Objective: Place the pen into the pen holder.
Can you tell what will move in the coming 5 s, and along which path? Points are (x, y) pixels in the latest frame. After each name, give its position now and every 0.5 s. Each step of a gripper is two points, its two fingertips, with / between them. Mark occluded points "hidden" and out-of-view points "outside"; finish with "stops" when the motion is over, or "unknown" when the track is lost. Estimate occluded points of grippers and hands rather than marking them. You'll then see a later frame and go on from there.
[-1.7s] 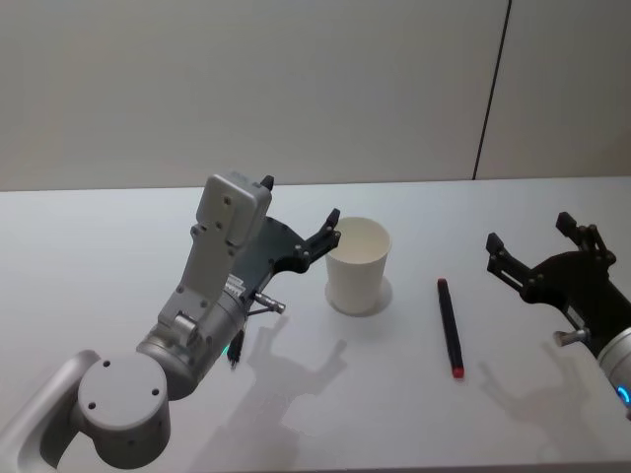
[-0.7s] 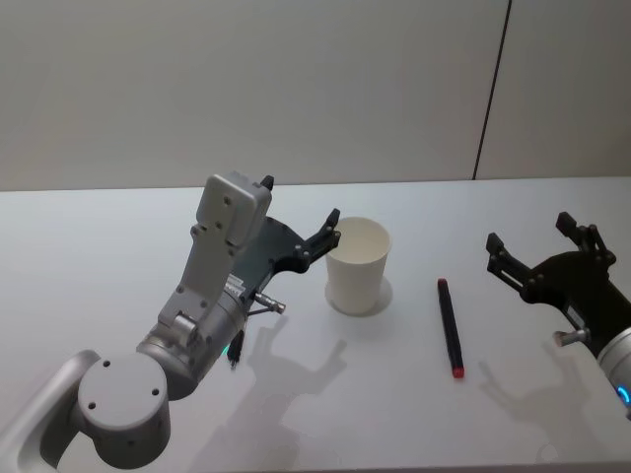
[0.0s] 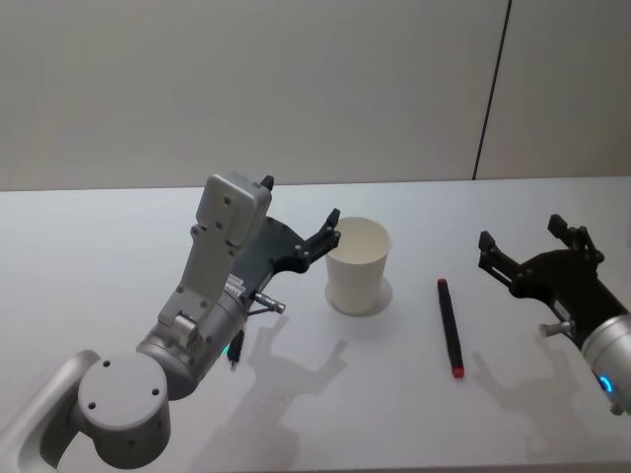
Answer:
black marker with red ends: (451, 328) (451, 328) (451, 328) (451, 328) (451, 328) (450, 328) (450, 327) (447, 324) (437, 300) (426, 253) (417, 205)
robot's right gripper: (481, 238)/(548, 222) (460, 245)/(524, 235) (431, 260)/(492, 253) (423, 279)/(482, 275) (417, 297)/(475, 294) (422, 303)/(457, 302) (440, 310)/(450, 310) (441, 310)/(451, 310) (428, 279)/(438, 279) (417, 231)/(427, 231) (410, 185)/(421, 183)

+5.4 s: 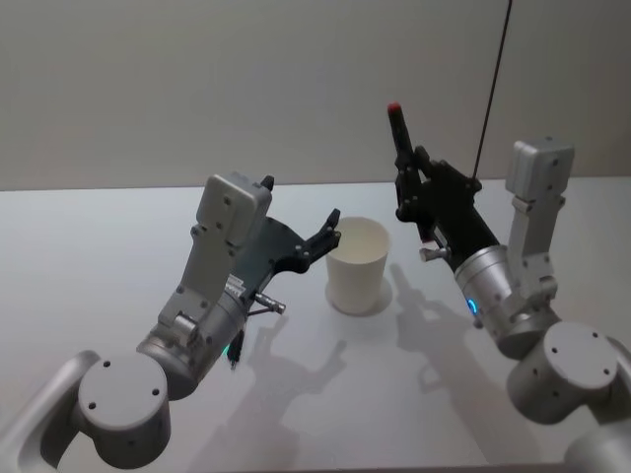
black marker with red ends: (410, 172) (392, 156) (368, 170) (348, 178) (345, 248) (351, 263) (362, 264) (350, 261) (360, 265) (351, 262) (352, 263)
robot's right gripper: (400, 153)/(411, 150) (382, 142)/(393, 139) (356, 158)/(366, 153) (337, 166)/(346, 162) (323, 169)/(351, 154) (316, 170)/(367, 145) (327, 143)/(381, 124) (341, 123)/(399, 108) (378, 120)/(440, 107) (437, 134)/(502, 126) (482, 167)/(547, 163)

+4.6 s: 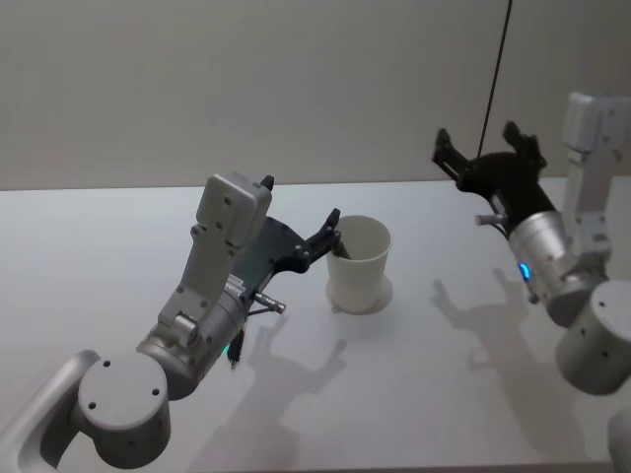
black ballpoint pen with silver tip: (242, 323) (242, 323) (242, 323) (242, 323) (242, 323) (242, 323) (242, 323) (242, 323) (242, 323) (241, 321) (238, 306)
robot's left gripper: (268, 183)/(331, 215) (268, 183)/(331, 215) (266, 184)/(329, 216) (243, 194)/(307, 219) (230, 230)/(291, 245) (226, 260)/(284, 272) (221, 287)/(277, 297) (215, 311)/(271, 322) (216, 327)/(263, 337) (224, 337)/(246, 341) (228, 341)/(239, 344)
robot's right gripper: (445, 138)/(510, 130) (484, 170)/(549, 166) (497, 186)/(562, 182) (501, 190)/(566, 187) stops

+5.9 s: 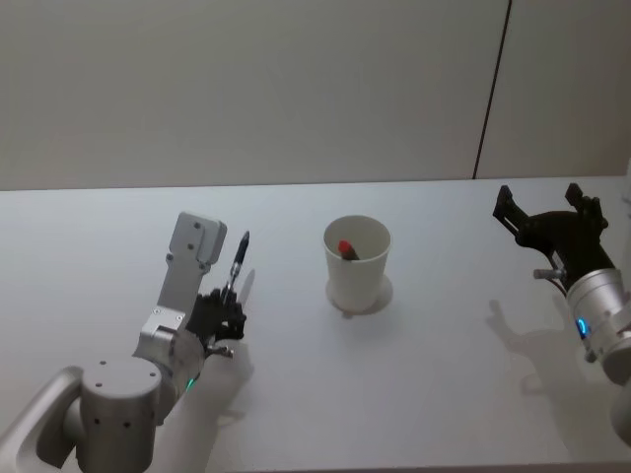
black ballpoint pen with silver tip: (232, 278) (235, 220) (263, 169) (296, 153) (328, 144) (360, 136) (363, 138) stops
robot's left gripper: (216, 295)/(227, 297) (216, 240)/(228, 243) (241, 195)/(253, 200) (278, 172)/(289, 180) (311, 166)/(322, 175) (324, 167)/(334, 177) stops
robot's right gripper: (502, 192)/(567, 189) (502, 192)/(567, 189) (502, 192)/(567, 189) (502, 192)/(567, 189) (487, 190)/(550, 185) (459, 187)/(516, 176) (434, 181)/(485, 164) (406, 167)/(449, 147) (383, 138)/(429, 124) (362, 122)/(409, 111) (358, 112)/(382, 106)

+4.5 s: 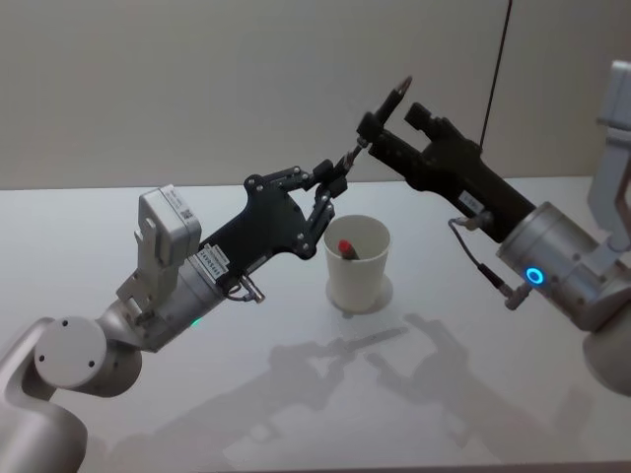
black ballpoint pen with silver tip: (365, 139) (366, 139) (363, 139) (362, 140) (362, 141) (362, 140) (368, 135) (373, 141) (375, 155) (377, 170) (368, 216)
robot's left gripper: (328, 168)/(338, 179) (328, 168)/(338, 179) (328, 168)/(338, 179) (321, 154)/(352, 189) (310, 145)/(361, 201) stops
robot's right gripper: (362, 122)/(409, 111) (358, 112)/(382, 106) (364, 110)/(371, 108) (363, 109)/(370, 107) (363, 109)/(370, 107) (363, 108)/(370, 107) (370, 103)/(378, 101) (377, 102)/(385, 100) (373, 116)/(382, 114) (375, 132)/(384, 130) (374, 147)/(386, 144)

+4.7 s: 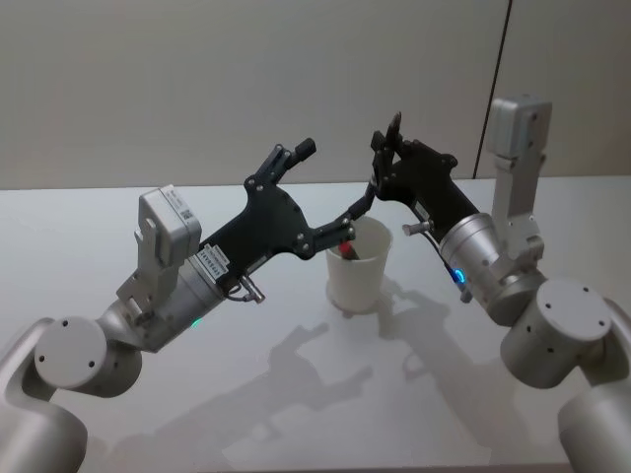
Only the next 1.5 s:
black ballpoint pen with silver tip: (378, 175) (362, 243) (358, 271) (359, 272)
robot's right gripper: (376, 138)/(385, 136) (367, 153)/(389, 147) (351, 162)/(400, 150) (348, 165)/(403, 152)

